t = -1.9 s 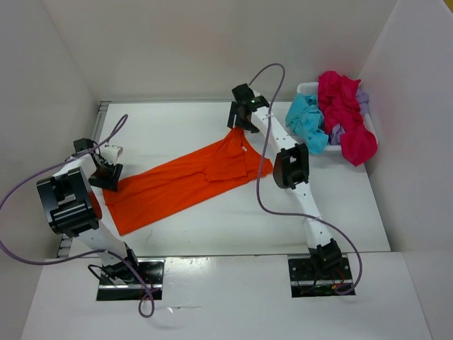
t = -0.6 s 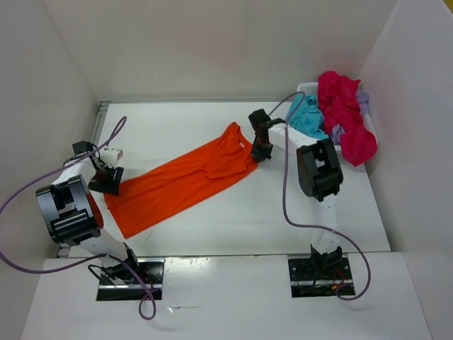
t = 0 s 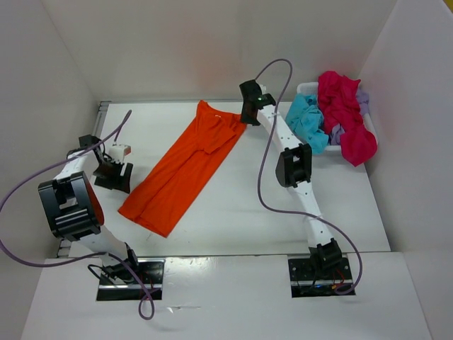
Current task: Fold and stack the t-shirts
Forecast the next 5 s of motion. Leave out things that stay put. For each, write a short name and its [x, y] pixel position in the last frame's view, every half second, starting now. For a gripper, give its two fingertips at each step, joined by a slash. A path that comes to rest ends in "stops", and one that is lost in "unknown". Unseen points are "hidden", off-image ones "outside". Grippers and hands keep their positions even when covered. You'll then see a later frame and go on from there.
orange t-shirt: [184, 167] [184, 167] [184, 167] [184, 167] [184, 167] [184, 167] [184, 167] [184, 167] [184, 167] [197, 172] [207, 176]
robot's left gripper: [113, 188]/[129, 191] [116, 191]/[131, 194] [116, 192]/[132, 195] [117, 193]/[133, 197] [117, 194]/[133, 197] [121, 198]/[136, 202] [122, 201]/[137, 206] [117, 200]/[133, 205] [115, 199]/[130, 204] [116, 195]/[131, 200] [155, 179]/[165, 192]
robot's right gripper: [245, 124]/[252, 125] [232, 132]/[239, 133] [230, 135]/[232, 135] [235, 132]/[235, 132] [229, 133]/[242, 134] [204, 175]/[221, 172] [151, 209]/[168, 203] [151, 235]/[165, 226] [165, 230]/[166, 229] [194, 235]/[194, 235] [222, 234]/[229, 232]

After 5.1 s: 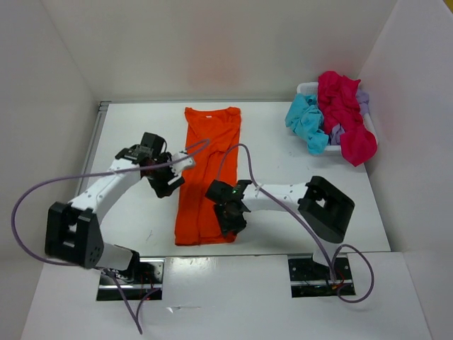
robot's left gripper: [162, 178]/[170, 194] [167, 193]/[164, 213] [177, 200]/[175, 220] [175, 201]/[175, 222] [175, 201]/[175, 222] [175, 201]/[175, 222] [175, 200]/[174, 221] [183, 209]/[173, 229] [192, 232]/[179, 241] [193, 239]/[178, 243] [189, 236]/[173, 241]
robot's right gripper: [224, 236]/[233, 234] [224, 222]/[236, 222] [196, 212]/[202, 211] [191, 220]/[198, 218] [187, 220]/[193, 219] [192, 222]/[193, 221] [198, 222]/[198, 222] [205, 222]/[218, 220] [225, 229]/[239, 229] stops

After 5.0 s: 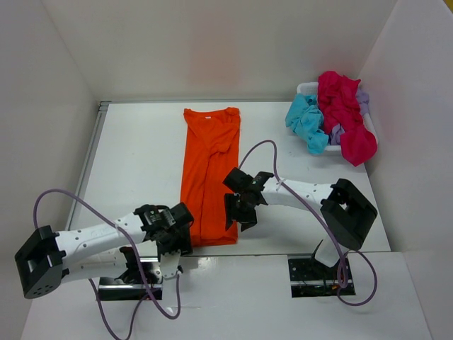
orange t-shirt: [210, 178] [210, 178] [210, 177] [210, 170] [209, 154] [213, 150] stops
robot's left gripper: [189, 237]/[173, 241] [187, 241]/[180, 243] [188, 241]/[188, 241] [190, 215]/[190, 215] [185, 155]/[185, 155] [193, 150]/[193, 150] [196, 145]/[196, 145] [190, 139]/[192, 146] [173, 131]/[180, 140] [171, 143]/[178, 153] [172, 148]/[179, 158]
robot's right gripper: [227, 228]/[240, 229] [227, 230]/[240, 231] [232, 237]/[233, 237] [230, 220]/[230, 220] [227, 164]/[227, 164] [236, 155]/[236, 155] [234, 153]/[237, 154] [242, 136]/[242, 136] [231, 168]/[231, 168] [229, 135]/[229, 135] [234, 143]/[234, 143]

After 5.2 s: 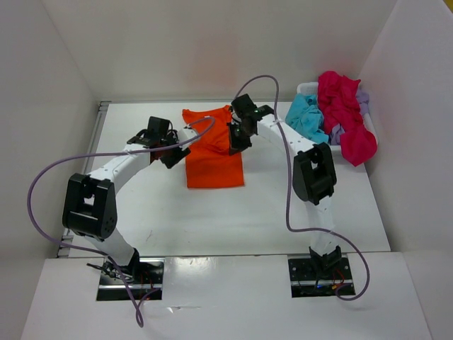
orange t-shirt: [214, 149] [214, 149] [214, 149] [214, 149] [214, 149] [214, 151] [213, 155] [214, 181] [215, 193] [216, 192] [216, 187]
robot's left gripper: [172, 152]/[178, 162] [171, 150]/[178, 160] [188, 166]/[189, 183] [193, 179]/[189, 196] [191, 184]/[190, 190] [191, 187]/[191, 187] [190, 192]/[190, 192] [186, 212]/[186, 212] [186, 197]/[186, 197] [193, 174]/[193, 174] [192, 159]/[192, 159]
robot's right gripper: [230, 154]/[230, 154] [222, 142]/[222, 142] [242, 135]/[249, 137] [245, 168]/[259, 170] [233, 180]/[248, 182] [238, 185]/[240, 186] [239, 190]/[239, 190] [234, 219]/[234, 219] [232, 224]/[232, 224] [244, 190]/[244, 190] [243, 173]/[243, 173]

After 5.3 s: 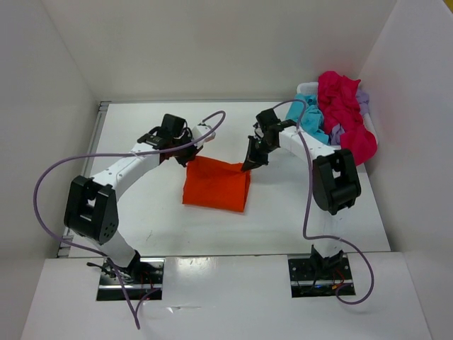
orange t-shirt: [217, 184] [217, 184] [217, 184] [218, 184] [220, 182] [220, 182] [220, 182] [188, 160] [156, 138] [127, 117] [125, 117]
robot's left gripper: [194, 159]/[194, 159] [191, 159]/[194, 163] [193, 150]/[198, 157] [188, 158]/[194, 163] [174, 152]/[186, 160] [187, 177]/[199, 185] [200, 182]/[204, 184] [188, 176]/[188, 176] [136, 142]/[136, 142] [108, 121]/[108, 121] [91, 118]/[108, 122]
robot's right gripper: [243, 170]/[243, 170] [245, 164]/[251, 167] [238, 163]/[238, 163] [244, 168]/[244, 168] [241, 153]/[254, 157] [248, 153]/[263, 157] [256, 147]/[271, 152] [262, 149]/[277, 154] [270, 150]/[287, 153] [277, 160]/[295, 161] [271, 164]/[289, 164]

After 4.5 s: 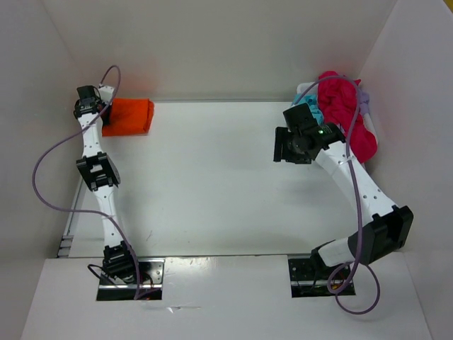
turquoise t-shirt: [306, 122] [306, 122] [306, 122] [306, 122] [306, 122] [306, 122] [306, 122] [306, 122] [297, 123] [283, 124] [269, 126]
robot's left gripper: [108, 121]/[108, 121] [91, 118]/[108, 122] [82, 118]/[100, 122] [92, 102]/[111, 107] [150, 83]/[167, 95] [221, 116]/[229, 135] [200, 174]/[208, 192] [187, 173]/[198, 192] [184, 174]/[196, 193] [184, 175]/[195, 194] [171, 165]/[186, 182]
robot's right gripper: [277, 160]/[295, 161] [271, 164]/[289, 164] [270, 163]/[289, 164] [268, 163]/[287, 164] [287, 135]/[310, 140] [301, 131]/[325, 138] [300, 150]/[324, 156] [317, 130]/[340, 141] [299, 110]/[317, 117] [311, 107]/[311, 107] [291, 44]/[291, 44]

